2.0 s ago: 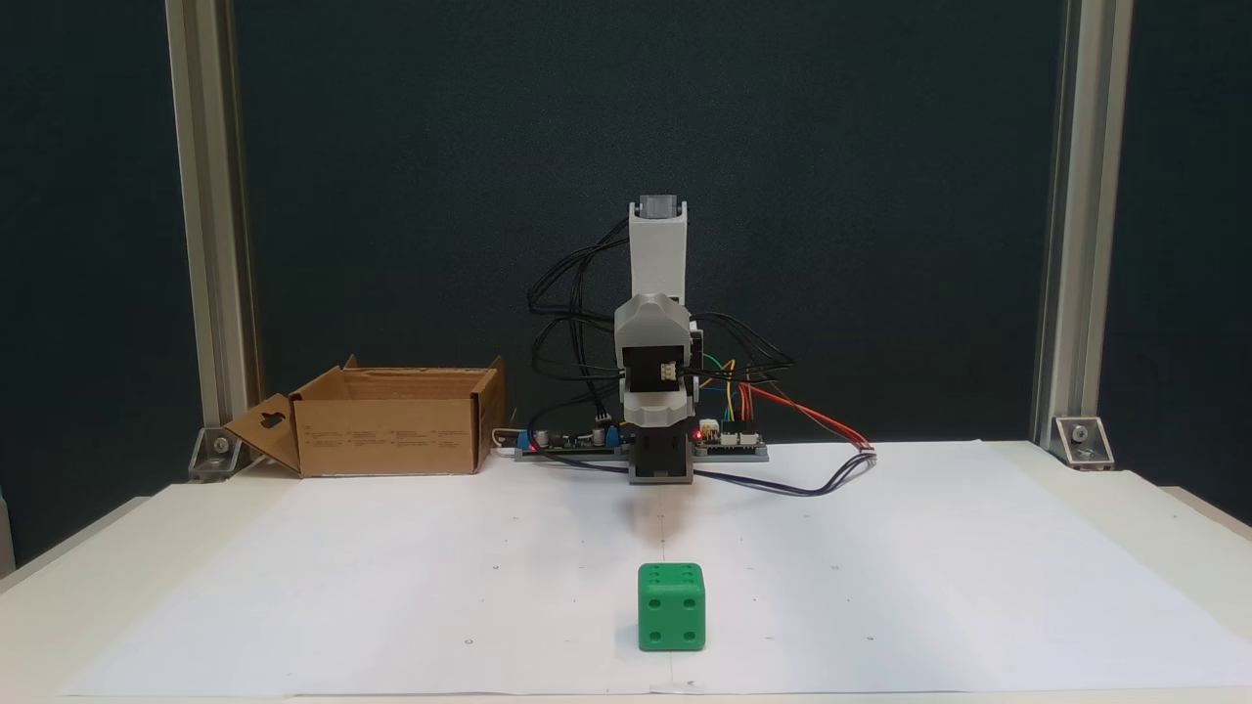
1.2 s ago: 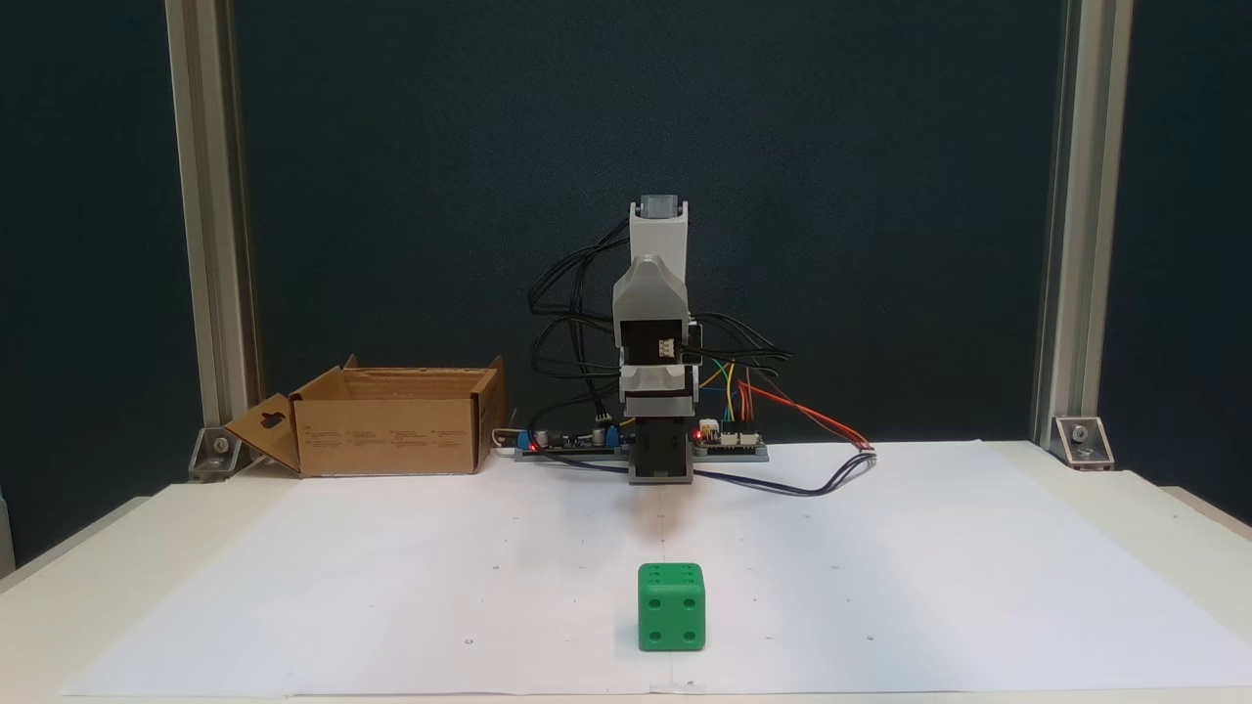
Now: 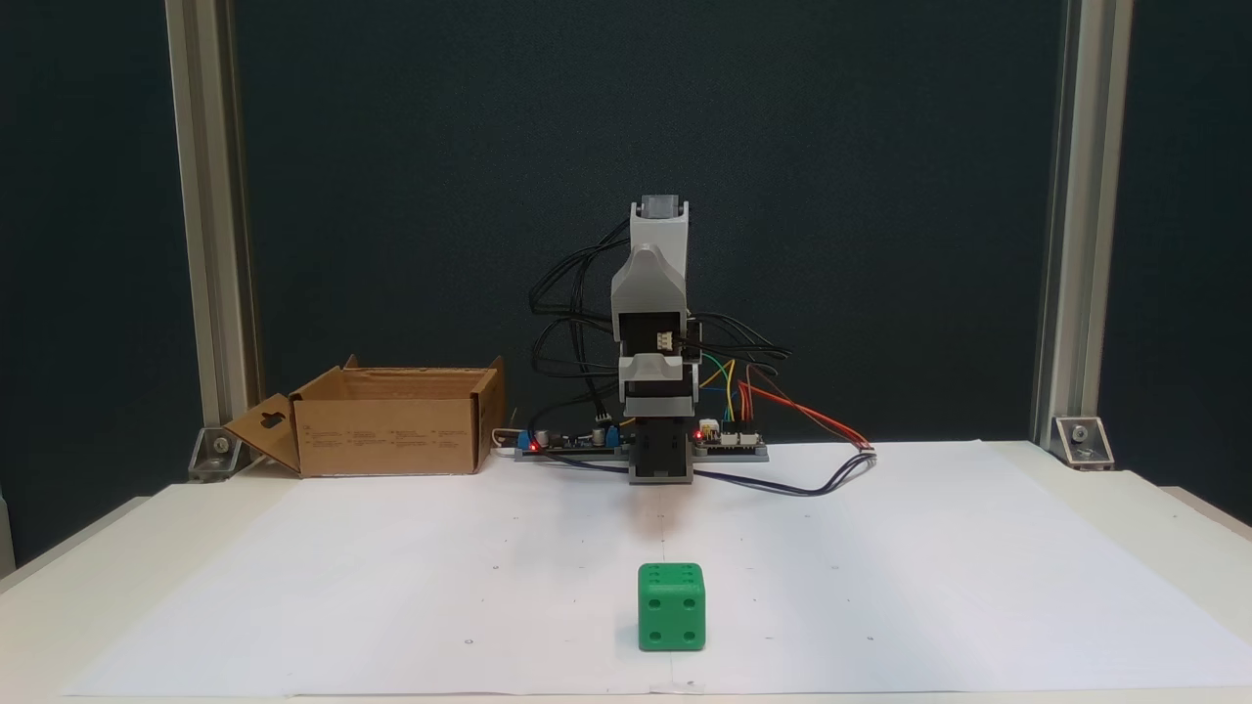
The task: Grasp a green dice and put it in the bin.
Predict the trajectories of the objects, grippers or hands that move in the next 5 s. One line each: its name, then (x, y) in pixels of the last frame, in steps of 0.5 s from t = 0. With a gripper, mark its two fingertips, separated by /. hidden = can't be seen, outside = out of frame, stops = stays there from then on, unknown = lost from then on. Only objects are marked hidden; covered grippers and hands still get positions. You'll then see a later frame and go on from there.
gripper: (652, 264)/(657, 346) (633, 344)/(641, 421) (679, 343)/(679, 393) (683, 365)/(682, 379) (684, 413)/(684, 411) (678, 458)/(680, 444) (667, 516)/(674, 487) (655, 526)/(670, 495) (653, 532)/(670, 502) (653, 571)/(670, 531) (663, 587)/(677, 544)

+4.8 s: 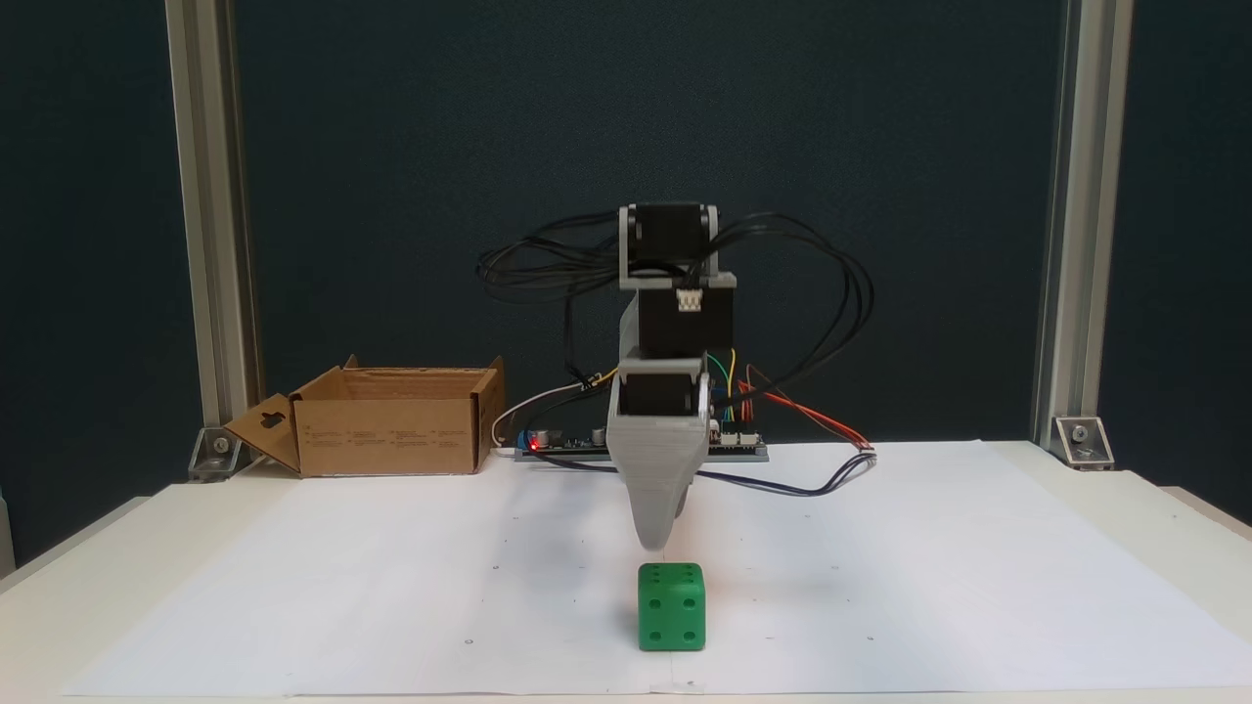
gripper: (660, 577)/(675, 536) (663, 592)/(678, 550) (664, 603)/(678, 559) (664, 616)/(678, 568) (664, 649)/(678, 597) (666, 664)/(679, 608) (669, 677)/(682, 620) (670, 684)/(682, 626) (664, 685)/(678, 627) (665, 678)/(677, 630) (671, 664)/(678, 635)

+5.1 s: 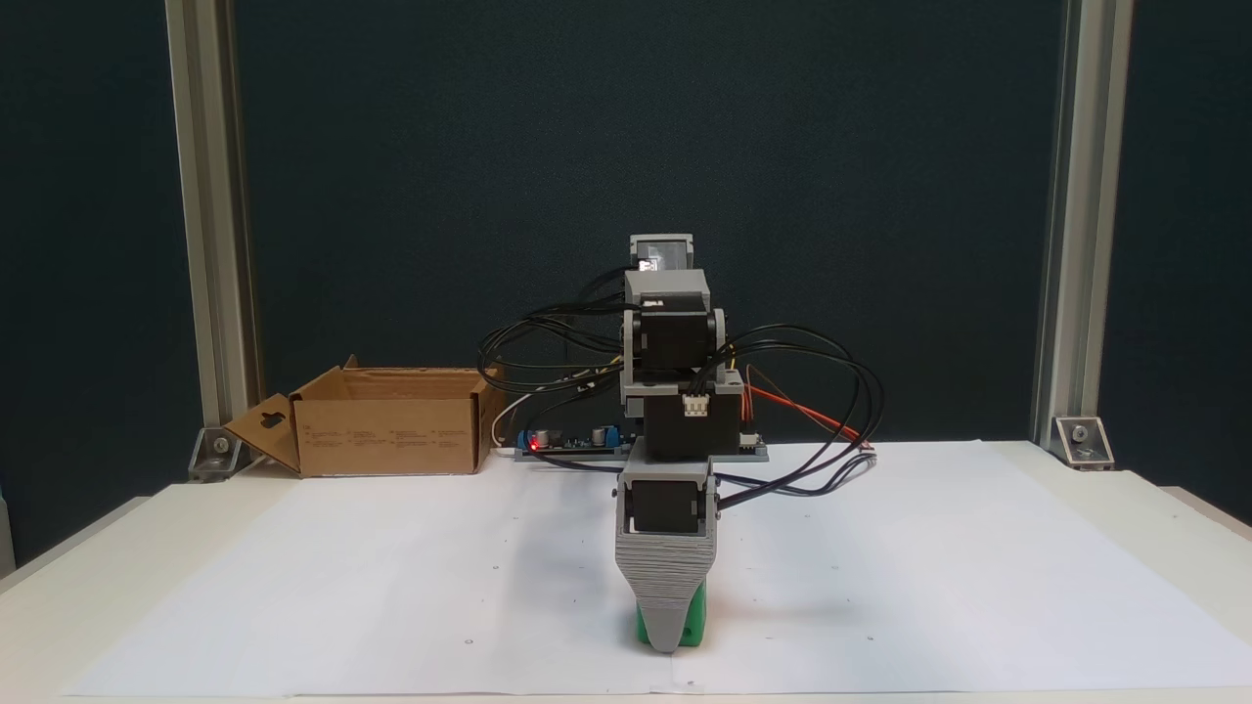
green dice: (669, 602) (671, 515) (665, 349) (598, 324) (530, 298) (472, 292) (416, 290) (400, 343) hidden hidden hidden
gripper: (671, 664)/(678, 635) (670, 538)/(677, 519) (683, 370)/(687, 371) (585, 355)/(604, 363) (491, 311)/(519, 328) (380, 277)/(414, 297) (371, 275)/(401, 290) (370, 354)/(401, 363) (380, 354)/(408, 363) (366, 338)/(410, 355) (327, 250)/(386, 297)

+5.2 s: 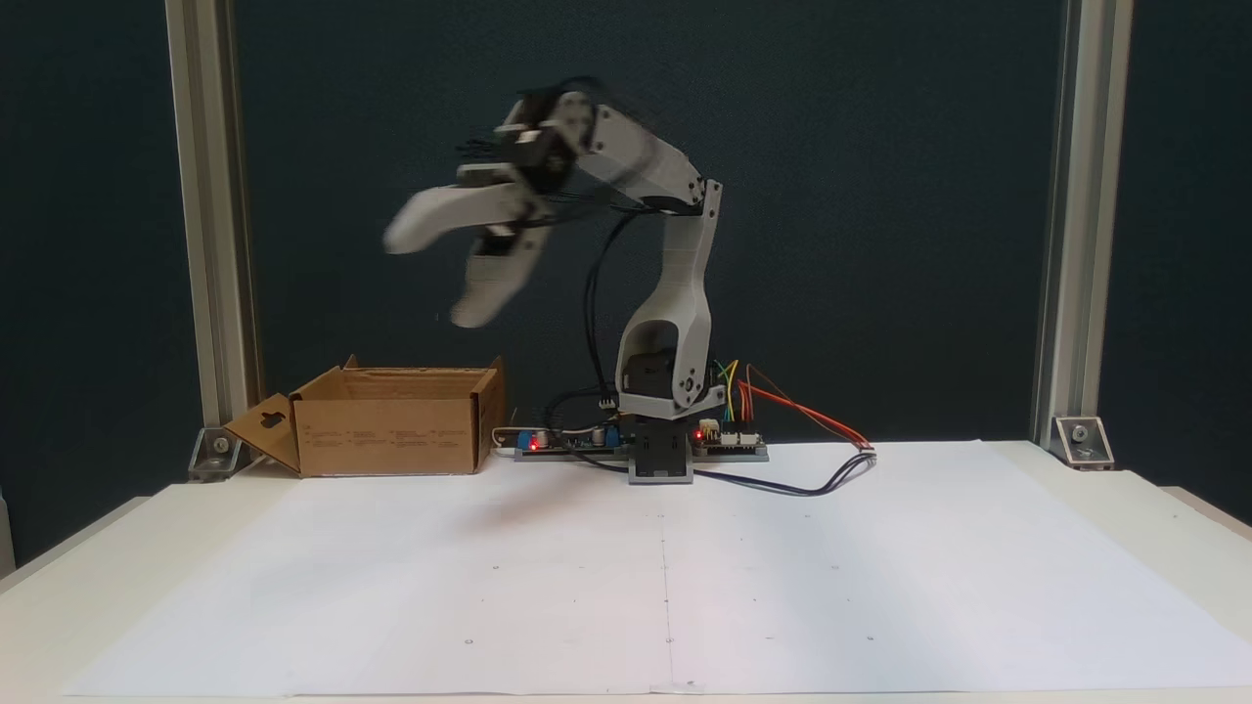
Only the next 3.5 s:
gripper: (398, 250)/(451, 305) (687, 248)/(686, 319) (636, 235)/(644, 325) (634, 228)/(640, 322) (639, 256)/(643, 345) (642, 272)/(646, 357) (650, 272)/(654, 357) (672, 272)/(677, 357)

